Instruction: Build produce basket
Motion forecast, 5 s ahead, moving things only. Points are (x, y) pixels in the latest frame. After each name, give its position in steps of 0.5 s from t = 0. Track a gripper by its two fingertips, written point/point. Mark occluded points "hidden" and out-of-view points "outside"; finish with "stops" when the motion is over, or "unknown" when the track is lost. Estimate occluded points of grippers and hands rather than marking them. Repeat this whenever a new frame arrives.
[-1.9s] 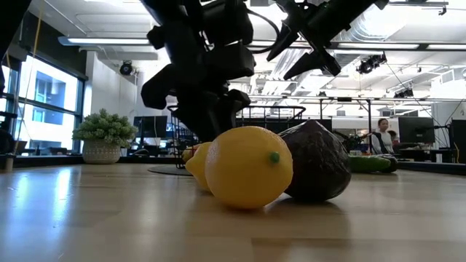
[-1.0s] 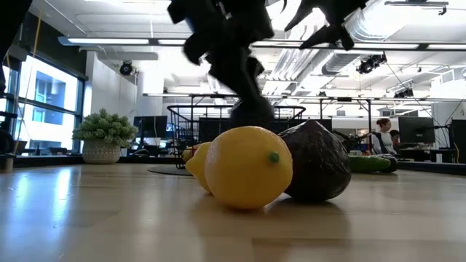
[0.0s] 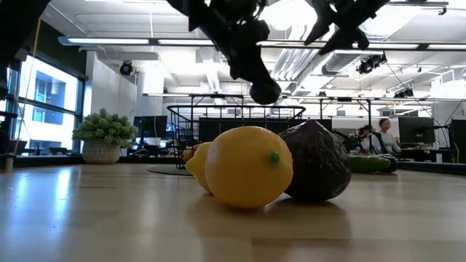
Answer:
dark round avocado: (265, 92) (266, 109) (267, 119) hidden hidden hidden hidden hidden hidden hidden hidden
robot's left gripper: (267, 87)/(270, 84) (266, 108)/(270, 106) (266, 108)/(271, 105) (259, 94)/(265, 89) (250, 73)/(253, 67) (230, 39)/(230, 27) outside outside outside outside outside
robot's right gripper: (305, 45)/(318, 54) (313, 57)/(326, 63) (318, 63)/(332, 69) (314, 60)/(327, 68) (305, 51)/(316, 62) (298, 34)/(308, 52) (293, 11)/(304, 49) outside/(291, 43) (309, 12)/(295, 68) (328, 54)/(291, 98) (325, 144)/(289, 158)

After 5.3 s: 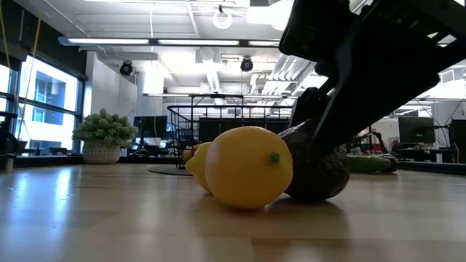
dark wrinkled avocado: (309, 161) (311, 160) (326, 148) (309, 103) (291, 82) (277, 70) (276, 95) (276, 113) (277, 122) (278, 130) (278, 134)
robot's left gripper: outside outside (174, 2)/outside (181, 10)/outside (183, 15)/(186, 1) (183, 16)/(188, 3) (184, 15)/outside (194, 13)/outside (201, 27)/(213, 6) (201, 26)/(214, 3) (199, 25)/outside
robot's right gripper: (320, 151)/(290, 162) (320, 156)/(303, 166) (338, 147)/(333, 161) (297, 86)/(308, 102) (278, 55)/(287, 67) (273, 65)/(281, 70) (271, 93)/(277, 95) (274, 111)/(280, 113) (273, 111)/(282, 115) (274, 108)/(283, 111) (278, 78)/(290, 88)

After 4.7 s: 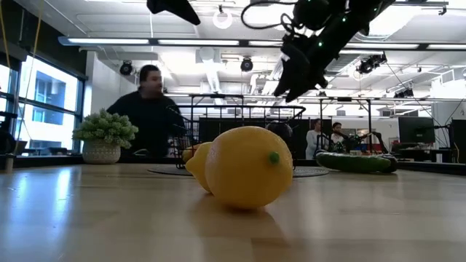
yellow lemon with pointed tip: (217, 168) (217, 168) (217, 168) (217, 168) (217, 168) (217, 168) (211, 166) (213, 144) (221, 109) (229, 73) (221, 70)
robot's left gripper: (200, 25)/outside (199, 21)/outside (208, 42)/(222, 9) (210, 90)/(226, 75) (226, 111)/(246, 97) (225, 150)/(244, 148) (225, 169)/(241, 177) (229, 175)/(234, 180) (235, 132)/(241, 129) (235, 81)/(243, 76) (222, 74)/(229, 72)
robot's right gripper: (275, 97)/(285, 102) (281, 73)/(294, 83) (284, 68)/(297, 80) (288, 67)/(301, 80) (290, 68)/(302, 80) (292, 70)/(304, 82) (293, 71)/(306, 83) (293, 71)/(305, 83) (292, 73)/(305, 82) (281, 45)/(294, 56) (280, 45)/(293, 56)

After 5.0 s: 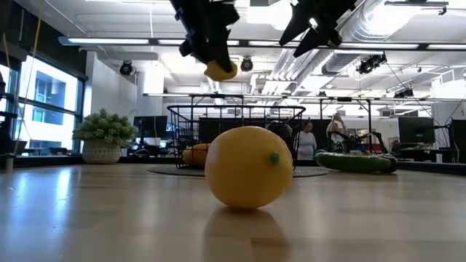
yellow lemon with pointed tip: (221, 70) (212, 92) (203, 115) (202, 126) (199, 142) stops
robot's left gripper: (222, 74)/(229, 72) (206, 90)/(212, 90) (203, 115)/(207, 115) (202, 127)/(207, 128) (200, 121)/(206, 124) (206, 94)/(211, 93) (199, 58)/(201, 54) (188, 35)/(187, 25) (178, 46)/(176, 33) (177, 41)/(175, 25) (176, 39)/(174, 22)
robot's right gripper: (280, 45)/(293, 56) (282, 48)/(297, 60) (286, 52)/(303, 65) (288, 55)/(305, 67) (283, 45)/(299, 60) (279, 23)/(294, 46) (316, 38)/(342, 63) (369, 46)/(408, 68) (457, 49)/outside outside outside

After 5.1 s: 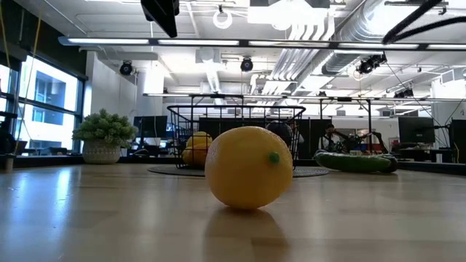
bunch of green grapes: hidden hidden hidden (430, 101) (356, 85) (296, 74) (271, 76) (263, 91) (261, 112) (260, 132) (260, 132)
robot's left gripper: (176, 39)/(174, 22) (173, 38)/(167, 20) (177, 39)/(169, 23) (183, 46)/(178, 34) (195, 49)/(194, 37) (206, 44)/(207, 31) (203, 48)/(209, 38) (204, 43)/(210, 29) (204, 40)/(210, 23) (202, 39)/(212, 15) (200, 38)/(215, 12)
robot's right gripper: outside outside outside (438, 69)/(439, 70) (351, 70)/(352, 70) (294, 72)/(294, 72) (274, 69)/(274, 69) (268, 94)/(269, 94) (266, 105)/(266, 104) (272, 106)/(273, 102) (276, 103)/(281, 101)

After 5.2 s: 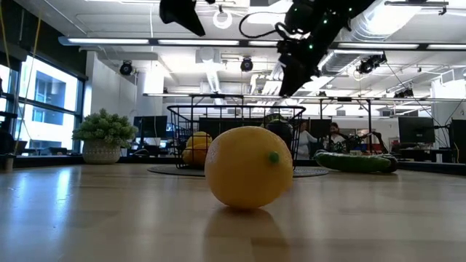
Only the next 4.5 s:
yellow lemon with green stem: (249, 167) (249, 167) (249, 167) (249, 167) (249, 167) (249, 167) (248, 167) (247, 167) (259, 136) (280, 100)
robot's left gripper: (204, 37)/(214, 10) (219, 19)/outside (236, 4)/outside (241, 51)/(179, 19) (262, 111)/(183, 82) (288, 151)/(205, 134) (290, 185)/(211, 183) (284, 186)/(238, 188) (276, 164)/(249, 160) (289, 112)/(279, 105)
robot's right gripper: (280, 97)/(287, 97) (287, 75)/(298, 81) (286, 54)/(298, 65) (289, 56)/(302, 66) (296, 62)/(310, 71) (302, 63)/(317, 72) (301, 61)/(316, 70) (302, 61)/(317, 70) (303, 63)/(318, 70) (301, 60)/(316, 67)

